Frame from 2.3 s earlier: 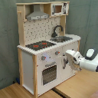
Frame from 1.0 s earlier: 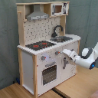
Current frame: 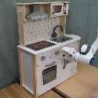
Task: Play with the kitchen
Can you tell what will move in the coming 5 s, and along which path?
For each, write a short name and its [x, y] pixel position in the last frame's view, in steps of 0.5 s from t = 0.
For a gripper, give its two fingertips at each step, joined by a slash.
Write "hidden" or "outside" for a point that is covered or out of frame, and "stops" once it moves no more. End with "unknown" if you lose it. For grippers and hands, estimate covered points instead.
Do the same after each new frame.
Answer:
gripper: [60, 51]/[62, 55] [58, 51]/[61, 55] [56, 51]/[58, 56] [56, 52]/[57, 54] [57, 53]/[57, 53] [57, 53]/[57, 53] [57, 53]/[57, 53] [57, 53]/[57, 53] [57, 53]/[57, 53] [57, 53]/[57, 53] [54, 54]/[59, 52]

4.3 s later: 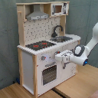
gripper: [57, 53]/[57, 53] [55, 54]/[58, 52] [55, 54]/[59, 52] [54, 53]/[59, 52] [53, 51]/[58, 51] [55, 50]/[59, 50] [56, 46]/[61, 46] [58, 41]/[63, 43] [59, 37]/[64, 40] [59, 33]/[64, 38] [60, 30]/[64, 36]

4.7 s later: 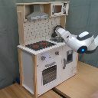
gripper: [60, 32]/[64, 38] [60, 28]/[64, 35] [61, 23]/[64, 31] [62, 19]/[64, 28] [63, 18]/[64, 27] [64, 18]/[64, 27] [64, 18]/[64, 27] [65, 19]/[64, 27] [66, 20]/[64, 26] [65, 24]/[64, 30] [64, 26]/[63, 32]

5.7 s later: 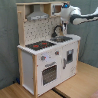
small steel pot: [60, 40] [60, 40] [60, 40] [60, 40] [60, 40] [60, 40] [60, 40] [58, 36] [56, 33] [52, 32] [49, 33]
gripper: [64, 29]/[64, 34] [63, 32]/[64, 37] [63, 35]/[63, 39] [62, 36]/[62, 41] [61, 38]/[61, 42] [61, 40]/[61, 42] [61, 41]/[61, 41] [59, 38]/[59, 38] [57, 34]/[57, 34] [54, 34]/[54, 34] [51, 36]/[51, 36]

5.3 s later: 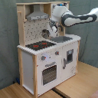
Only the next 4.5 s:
small steel pot: [46, 34] [44, 35] [41, 35] [39, 36] [37, 39] [37, 41] [36, 43] [36, 43] stops
gripper: [49, 37]/[49, 37] [47, 37]/[47, 37] [44, 38]/[44, 38] [42, 39]/[42, 39] [41, 41]/[41, 41] [41, 44]/[41, 44] [40, 44]/[40, 44] [38, 44]/[38, 44] [37, 42]/[40, 46] [37, 37]/[40, 41]

